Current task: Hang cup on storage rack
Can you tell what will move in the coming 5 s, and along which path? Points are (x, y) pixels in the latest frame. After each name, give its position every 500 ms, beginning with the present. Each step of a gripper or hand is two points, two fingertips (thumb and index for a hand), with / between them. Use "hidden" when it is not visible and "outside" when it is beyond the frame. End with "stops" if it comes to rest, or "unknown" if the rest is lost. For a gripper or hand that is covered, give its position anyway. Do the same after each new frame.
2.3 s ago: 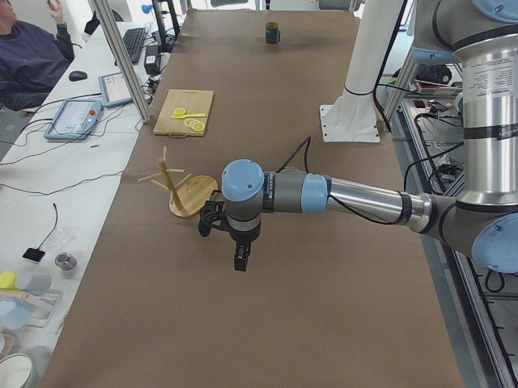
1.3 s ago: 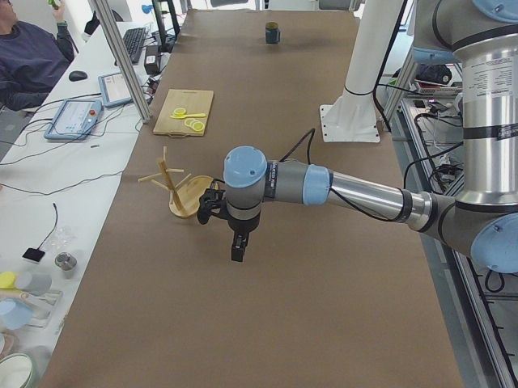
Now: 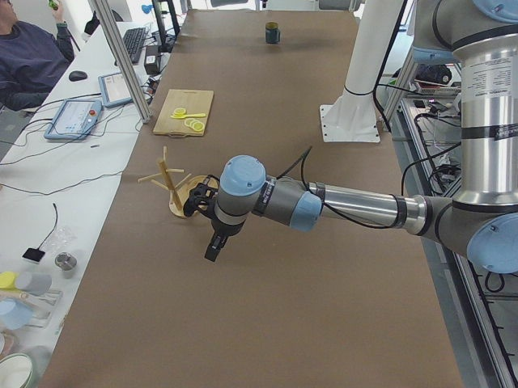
dark blue cup with yellow inside: (273, 33) (273, 33) (273, 33) (273, 33) (273, 33) (269, 33) (261, 34) (249, 37) (232, 44) (232, 56) (238, 70)
green-handled reacher tool: (54, 6) (53, 6) (52, 6) (51, 6) (49, 6) (49, 6) (49, 7) (49, 9) (49, 13) stops
human hand: (51, 6)/(57, 2) (50, 6)/(55, 2) (48, 6)/(54, 2) (47, 6)/(53, 2) (45, 6)/(52, 2) (44, 7)/(52, 2) (44, 7)/(51, 3) (44, 8)/(49, 3) (42, 9)/(45, 4) stops
robot's left gripper: (213, 256)/(227, 230) (213, 253)/(227, 227) (213, 248)/(228, 223) (212, 246)/(228, 221) (212, 246)/(227, 221) (212, 246)/(228, 221) (212, 245)/(228, 220) (213, 246)/(228, 221) stops
robot's right gripper: (264, 8)/(262, 2) (268, 13)/(266, 6) (274, 19)/(272, 12) (271, 25)/(268, 18) (270, 28)/(267, 24) (269, 28)/(269, 28) (264, 29)/(264, 29) (248, 31)/(248, 30) (234, 39)/(234, 38) (230, 48)/(230, 48) (240, 64)/(241, 63)

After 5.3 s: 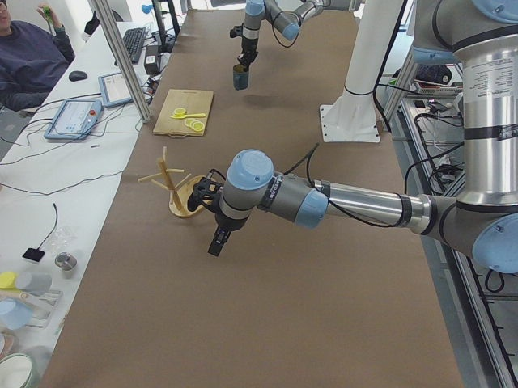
dark blue cup with yellow inside: (240, 78) (246, 91) (250, 102) (250, 106) (251, 109) stops
green-handled reacher tool: (48, 15) (48, 16) (48, 17) (48, 18) (48, 19) (47, 19) (46, 10) (45, 5) stops
robot's left gripper: (215, 250)/(228, 224) (215, 251)/(228, 225) (215, 251)/(228, 225) (214, 251)/(227, 224) (213, 250)/(227, 223) (213, 247)/(226, 221) (210, 236)/(225, 211) (205, 208)/(223, 187) (211, 180)/(229, 162) (208, 159)/(227, 145) (212, 144)/(229, 134)
robot's right gripper: (245, 72)/(246, 72) (255, 86)/(256, 86) (255, 100)/(256, 100) (257, 105)/(258, 104) (255, 105)/(260, 102) (242, 88)/(253, 80) (229, 57)/(236, 49) (231, 31)/(234, 22) (248, 15)/(248, 6) (262, 10)/(262, 3) (266, 9)/(266, 1)

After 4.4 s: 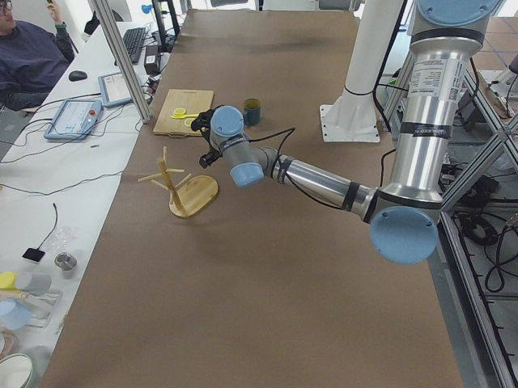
robot's left gripper: (209, 163)/(228, 149) (210, 145)/(228, 134) (219, 138)/(235, 129) (231, 130)/(246, 123) (240, 127)/(253, 121) (242, 124)/(252, 119) (241, 123)/(249, 119) (241, 121)/(248, 117) (238, 122)/(246, 117) (236, 120)/(243, 116) (237, 118)/(243, 114)

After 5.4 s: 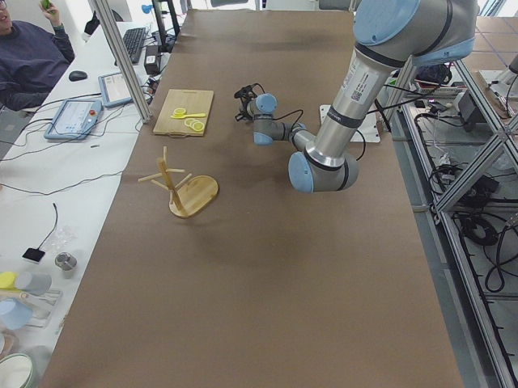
dark blue cup with yellow inside: (251, 106) (243, 96) (233, 89) (223, 85) (212, 81) (199, 86) (184, 104) (168, 122) (166, 132) (164, 141) (163, 148)
green-handled reacher tool: (44, 3) (43, 13) (42, 19) (42, 22) (42, 24) stops
human hand: (40, 6)/(47, 3) (41, 18)/(46, 13) (41, 24)/(46, 19) (42, 26)/(47, 20) (42, 27)/(48, 21) (42, 28)/(49, 22) (43, 29)/(49, 22) (43, 29)/(49, 22) (41, 28)/(47, 21) (39, 27)/(45, 20) (37, 26)/(42, 19)
robot's left gripper: (240, 116)/(243, 114) (238, 108)/(238, 108) (227, 105)/(228, 104) (227, 101)/(227, 100) (222, 93)/(221, 92) (208, 90)/(207, 90) (189, 104)/(188, 104) (179, 122)/(179, 121) (182, 133)/(181, 133) (177, 139)/(177, 139) (177, 147)/(176, 147)

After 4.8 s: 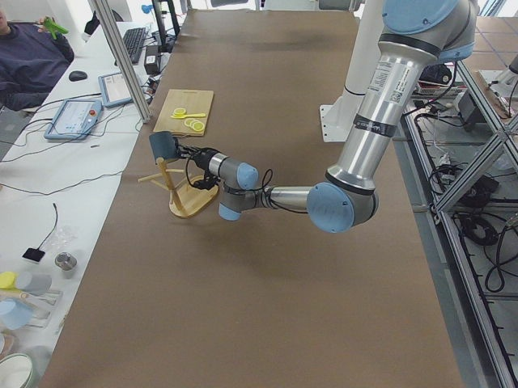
dark blue cup with yellow inside: (163, 147) (163, 150) (163, 153) (161, 157) stops
robot's left gripper: (177, 145)/(176, 145) (177, 149)/(176, 149) (177, 152)/(176, 152) (179, 153)/(175, 153) (189, 152)/(172, 152) (194, 138)/(178, 137) (206, 123)/(191, 117) (227, 111)/(220, 96) (235, 109)/(237, 90) (235, 112)/(244, 91) (229, 126)/(243, 110)

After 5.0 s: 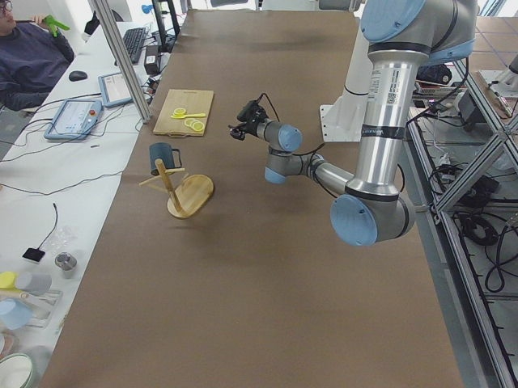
robot's left gripper: (230, 125)/(243, 109) (227, 129)/(242, 117) (220, 139)/(237, 130) (204, 147)/(223, 141) (195, 164)/(218, 160) (199, 199)/(222, 189) (207, 238)/(227, 222) (225, 277)/(239, 253) (237, 289)/(242, 259) (234, 282)/(239, 252) (237, 287)/(241, 256)

